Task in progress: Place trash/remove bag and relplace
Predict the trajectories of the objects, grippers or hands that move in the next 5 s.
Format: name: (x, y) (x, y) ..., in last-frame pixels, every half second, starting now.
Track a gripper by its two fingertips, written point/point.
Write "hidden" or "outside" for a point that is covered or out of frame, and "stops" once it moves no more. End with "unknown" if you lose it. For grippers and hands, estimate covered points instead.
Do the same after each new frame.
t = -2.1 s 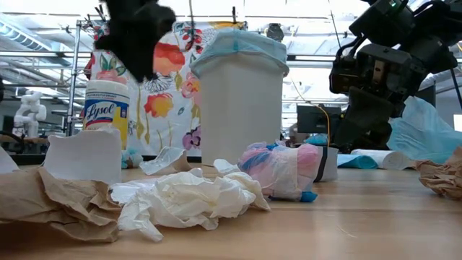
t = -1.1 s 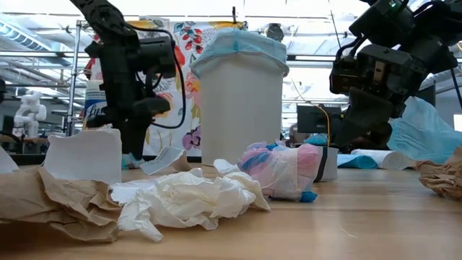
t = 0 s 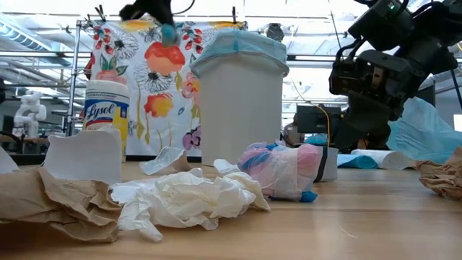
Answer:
small teal crumpled wad: (170, 34) (222, 25) hidden hidden hidden hidden hidden hidden hidden hidden hidden
curled white paper scrap: (166, 161) (166, 161) (166, 161) (166, 161) (166, 161) (166, 161) (166, 161) (167, 162) (172, 167) (176, 169) (181, 171)
robot's left gripper: (175, 32)/(175, 32) (224, 18)/(224, 18) (235, 31)/(239, 27) (203, 31)/(209, 26) (169, 33)/(172, 30) (159, 91)/(165, 84) (162, 131)/(174, 123) (161, 138)/(179, 126) (166, 166)/(181, 160) (166, 192)/(181, 192) (180, 188)/(180, 188)
robot's right gripper: (335, 147)/(335, 147) (336, 147)/(336, 147) (338, 149)/(338, 149) (338, 150)/(338, 150) (339, 151)/(339, 151) (340, 153)/(340, 153) stops

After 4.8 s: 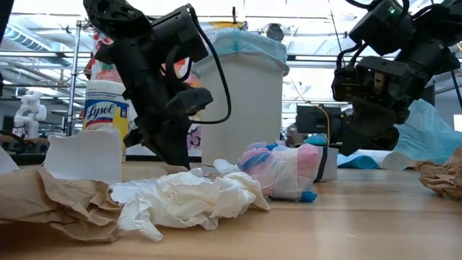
curled white paper scrap: (180, 170) (182, 172) (180, 170) (180, 170) (180, 170) (180, 170) (180, 170) (194, 140) (228, 51) (241, 16) (243, 25)
robot's left gripper: (174, 195)/(175, 195) (181, 166)/(181, 166) (179, 139)/(179, 139) (188, 134)/(185, 132) (198, 132)/(181, 137) (201, 163)/(182, 171) (176, 207)/(170, 209) (205, 152)/(205, 152) (236, 46)/(236, 46) outside (245, 15)/(245, 14)

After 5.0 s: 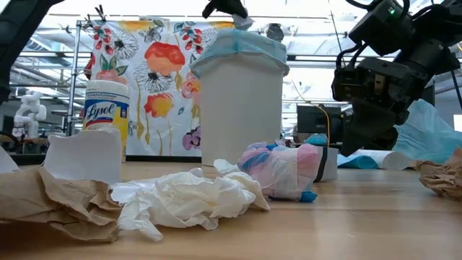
robot's left gripper: (245, 15)/(245, 14) (233, 35)/(240, 31) (235, 33)/(243, 27) (230, 38)/(241, 29) (230, 48)/(242, 40) (232, 49)/(241, 42) (238, 45)/(245, 40) (238, 45)/(244, 40) (200, 32)/(209, 23) (155, 14)/(171, 2) (93, 92)/(116, 83)
robot's right gripper: (342, 154)/(342, 154) (340, 154)/(340, 154) (340, 154)/(340, 154) (338, 154)/(338, 154) (336, 151)/(336, 151) (292, 40)/(292, 40) (256, 18)/(256, 18) (245, 33)/(245, 33) (291, 27)/(291, 27) (328, 42)/(328, 42) (337, 50)/(337, 50)

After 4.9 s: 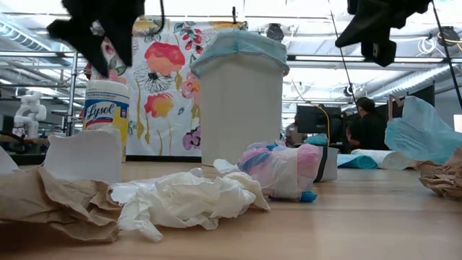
small white paper piece: (6, 162) (6, 162) (6, 162) (10, 165) (22, 138) (130, 59) (197, 18) hidden hidden hidden hidden
robot's left gripper: (107, 79)/(129, 70) (63, 109)/(100, 101) (23, 154)/(69, 157) (23, 171)/(33, 173) (62, 138)/(63, 138) (166, 50)/(166, 50) (202, 4)/(202, 4) (230, 12)/(233, 8) (229, 16)/(235, 6) (179, 8)/outside (118, 72)/(130, 63)
robot's right gripper: (337, 45)/(337, 45) (342, 80)/(342, 80) (344, 81)/(344, 81) (347, 79)/(347, 79) (348, 79)/(348, 79) (348, 79)/(348, 79) (349, 80)/(349, 80) (347, 80)/(347, 80) (348, 82)/(348, 82) (353, 86)/(353, 86) (353, 86)/(353, 86)

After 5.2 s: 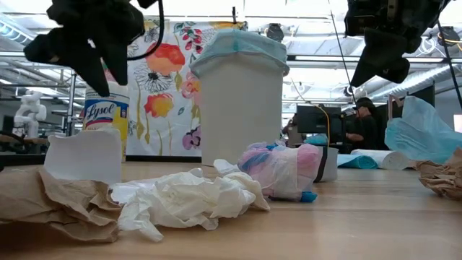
small pink crumpled wad: hidden hidden hidden hidden hidden (211, 0) (235, 9) hidden hidden hidden hidden
robot's left gripper: (107, 97)/(123, 87) (86, 134)/(107, 126) (73, 183)/(93, 180) (90, 155)/(92, 155) (163, 37)/(164, 36) outside (232, 15)/(237, 9) (214, 24)/(225, 13) (161, 36)/(173, 26) (111, 105)/(128, 90) (83, 116)/(100, 102)
robot's right gripper: (353, 86)/(353, 86) (355, 87)/(355, 87) (355, 87)/(355, 87) (358, 90)/(358, 90) (366, 118)/(366, 118) (365, 118)/(365, 118) (363, 116)/(363, 116) (362, 116)/(362, 116) (361, 115)/(361, 115) (360, 100)/(359, 104) (346, 95)/(331, 103)

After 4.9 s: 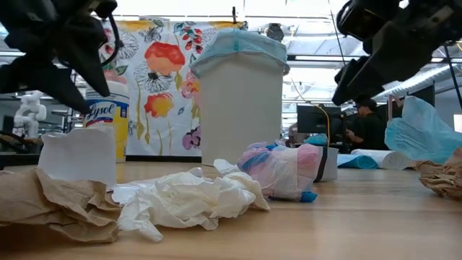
white scrap with black stripe: (325, 164) (325, 164) (320, 164) (280, 87) (240, 10) hidden hidden hidden hidden hidden hidden
thin white tissue strip: (237, 170) (237, 170) (235, 170) (235, 170) (235, 170) (235, 170) (235, 170) (235, 170) (235, 170) (236, 170) (244, 144)
robot's left gripper: (89, 113)/(106, 97) (67, 122)/(80, 114) (80, 137)/(89, 127) (85, 133)/(93, 121) (88, 132)/(96, 120) (88, 131)/(97, 119) (89, 130)/(98, 117) (89, 130)/(98, 117) (89, 130)/(98, 117) (86, 131)/(94, 118) (86, 131)/(94, 118)
robot's right gripper: (348, 93)/(336, 103) (339, 135)/(323, 136) (317, 165)/(314, 165) (298, 92)/(298, 92) outside (251, 23)/(253, 25) (263, 13)/(268, 23) (270, 56)/(273, 68) (249, 113)/(251, 119) (257, 162)/(257, 162) (260, 179)/(260, 179)

